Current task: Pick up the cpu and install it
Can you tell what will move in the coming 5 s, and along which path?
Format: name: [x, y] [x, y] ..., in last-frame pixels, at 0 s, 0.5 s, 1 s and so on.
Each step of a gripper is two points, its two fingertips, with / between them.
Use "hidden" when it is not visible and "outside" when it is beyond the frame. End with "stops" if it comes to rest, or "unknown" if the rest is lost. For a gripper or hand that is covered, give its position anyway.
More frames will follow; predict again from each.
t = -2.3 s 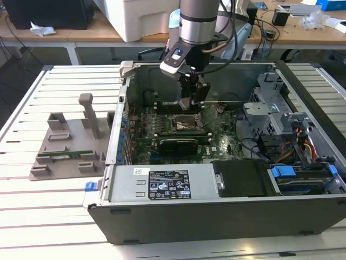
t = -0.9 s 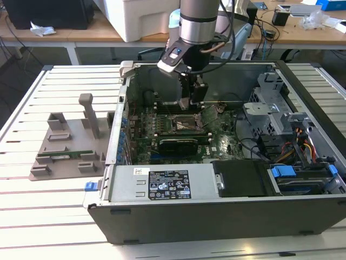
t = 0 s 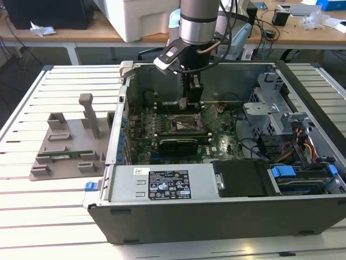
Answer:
square silver CPU: [187, 103] [187, 104] [186, 105] [186, 106] [186, 108] [186, 109] [186, 110] [186, 111] [185, 112] [185, 114] [185, 116]
black two-finger gripper: [187, 98]/[189, 110] [187, 98]/[189, 110] [187, 99]/[189, 111] [187, 101]/[189, 113] [187, 102]/[189, 114] [187, 103]/[189, 115] [187, 105]/[189, 117] [187, 106]/[189, 118] [187, 107]/[188, 119] [186, 108]/[188, 120] [186, 110]/[188, 122]

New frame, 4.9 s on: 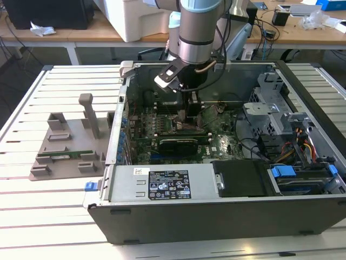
black two-finger gripper: [186, 110]/[188, 122] [186, 112]/[188, 124] stops

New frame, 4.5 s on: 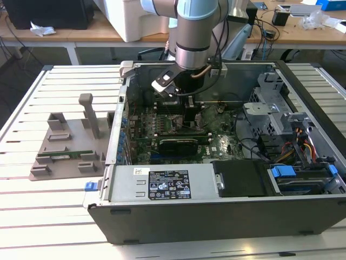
black two-finger gripper: [185, 113]/[186, 127] [185, 112]/[186, 126] [186, 111]/[187, 125] [186, 110]/[187, 123] [187, 109]/[188, 122] [187, 106]/[188, 119] [188, 104]/[188, 117] [188, 102]/[188, 115] [188, 99]/[189, 112] [188, 96]/[189, 109] [189, 94]/[190, 107]

